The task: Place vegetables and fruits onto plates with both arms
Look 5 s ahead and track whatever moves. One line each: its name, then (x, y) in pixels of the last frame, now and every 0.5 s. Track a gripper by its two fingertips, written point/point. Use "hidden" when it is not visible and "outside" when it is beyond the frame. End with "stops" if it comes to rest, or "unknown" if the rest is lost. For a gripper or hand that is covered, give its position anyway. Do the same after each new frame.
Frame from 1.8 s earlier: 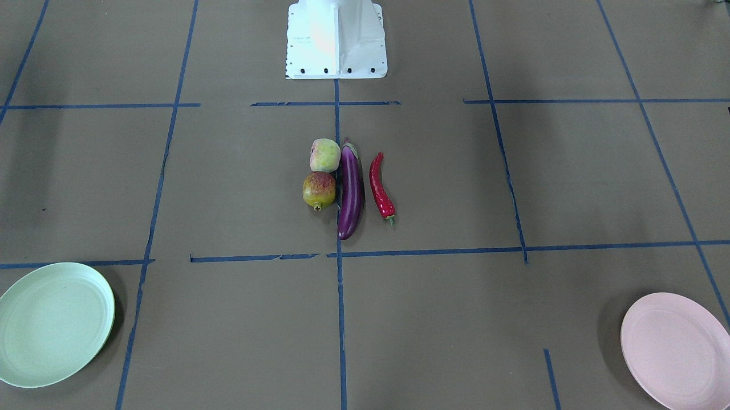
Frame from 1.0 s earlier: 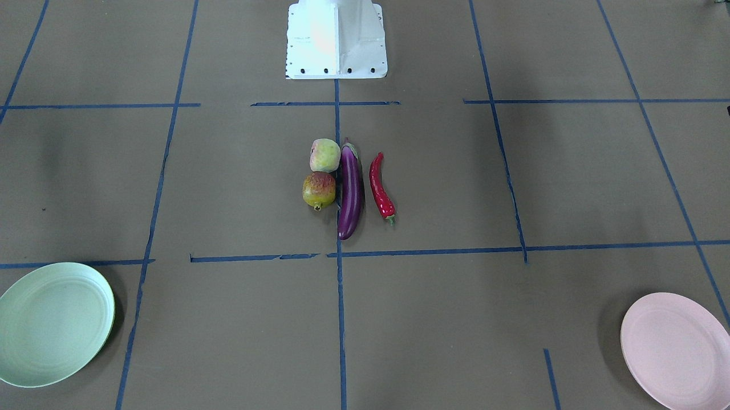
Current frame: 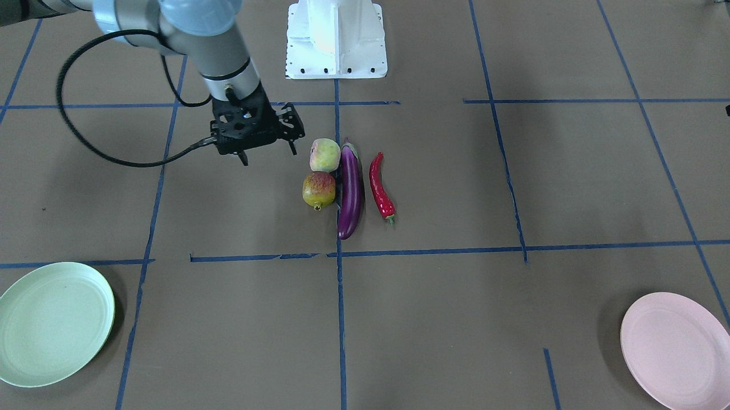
pale green peach: (325, 155) (325, 155) (325, 155) (325, 155) (324, 156) (285, 155) (197, 203) (98, 263) (31, 303) stops
robot's right gripper: (294, 153)/(250, 163) (351, 156)/(311, 161) (346, 153)/(308, 156) (346, 150)/(309, 153) (344, 150)/(316, 153) (310, 142)/(278, 147) (211, 196)/(174, 207) (110, 271)/(73, 287) (61, 288)/(25, 304) (56, 290)/(12, 308) (5, 284)/outside

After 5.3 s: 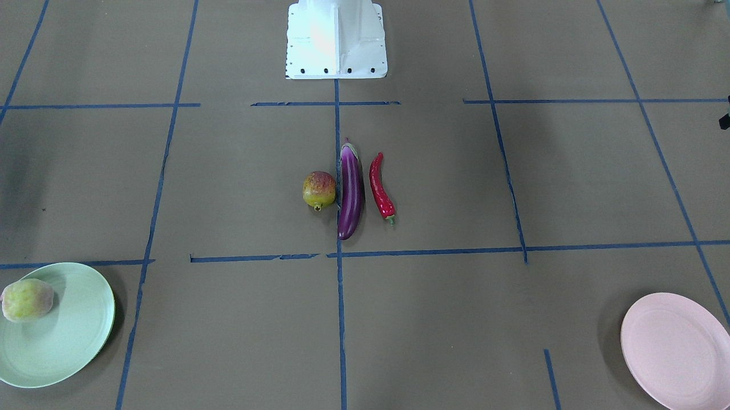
purple eggplant: (350, 191) (350, 191) (350, 191) (350, 191) (350, 191) (350, 191) (359, 188) (371, 184) (477, 236) (597, 295) (698, 345)
robot's left gripper: outside/(723, 126) (660, 159)/(616, 152) (509, 150)/(467, 147) (411, 149)/(372, 153) (374, 163)/(337, 169) (367, 169)/(337, 173) (357, 170)/(344, 172) (371, 160)/(360, 162) (479, 195)/(467, 201) (634, 289)/(622, 297) (688, 319)/(676, 324)

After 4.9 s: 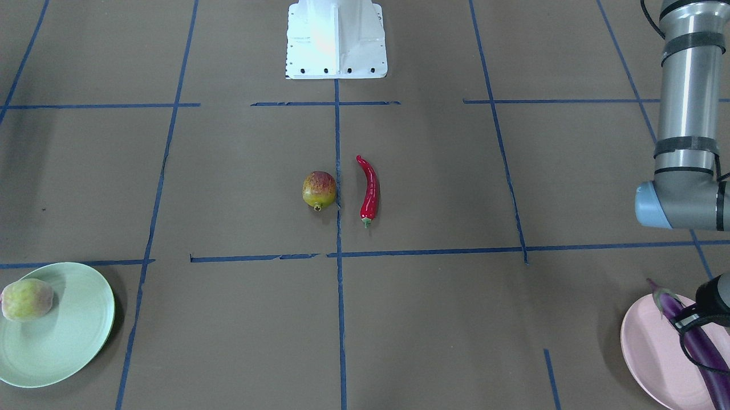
red-green pomegranate: (319, 190) (319, 190) (319, 190) (319, 190) (319, 190) (319, 190) (319, 190) (317, 193) (301, 208) (286, 224) (202, 263)
robot's left gripper: (685, 318)/(673, 324) (719, 318)/(688, 326) outside/(705, 299) outside/(700, 278) outside/(697, 277) outside/(696, 277) outside/(695, 277) outside/(694, 277) outside/(693, 276) outside/(692, 275) (728, 274)/(684, 274)
robot's right gripper: outside outside outside (78, 186)/(30, 205) (232, 178)/(186, 191) (331, 166)/(287, 173) (349, 174)/(308, 180) (343, 182)/(304, 187) (339, 186)/(304, 190) (312, 213)/(277, 219) (185, 272)/(143, 286)

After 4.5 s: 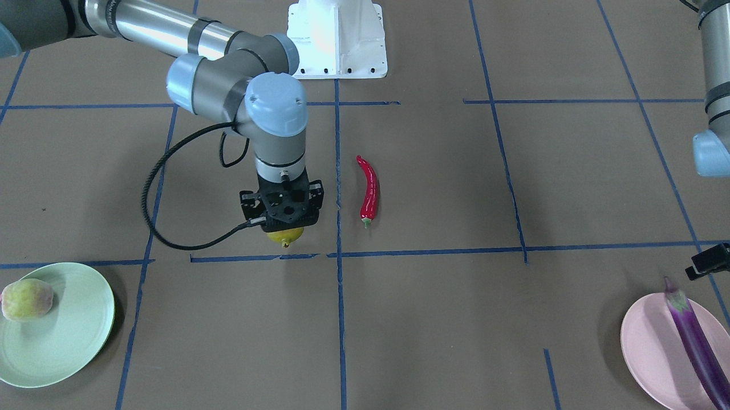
red-green pomegranate: (285, 224) (199, 265) (113, 305) (73, 324) stops
red chili pepper: (370, 190) (370, 190) (370, 190) (370, 190) (370, 190) (370, 190) (370, 190) (370, 190) (369, 189) (368, 187) (472, 233)
robot's left gripper: outside/(691, 275) (728, 274)/(683, 274) (725, 274)/(681, 274) (720, 274)/(675, 274) (642, 272)/(600, 271) (529, 259)/(488, 260) (440, 237)/(399, 243) (400, 212)/(363, 218) (381, 192)/(357, 195) (376, 185)/(363, 186) (456, 209)/(447, 212)
robot's right gripper: (309, 215)/(274, 221) (180, 274)/(139, 288) (108, 304)/(69, 322) (101, 307)/(50, 327) (29, 301)/outside outside outside outside stops

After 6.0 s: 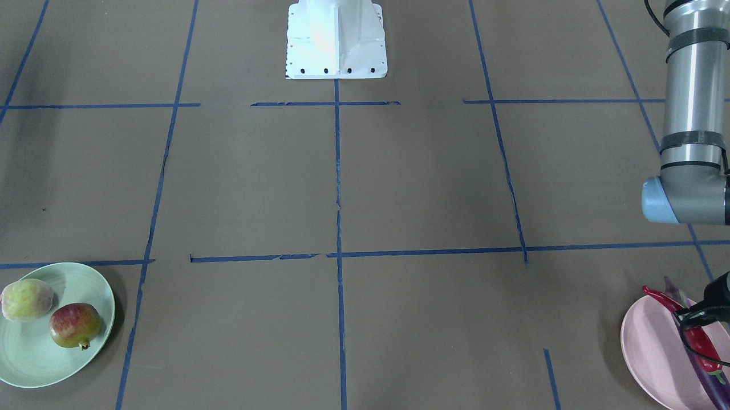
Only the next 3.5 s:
red chili pepper: (690, 329) (671, 331) stops
robot's left gripper: (693, 322)/(681, 325) (721, 317)/(678, 320) outside/(701, 274) outside/(721, 187) outside outside stops

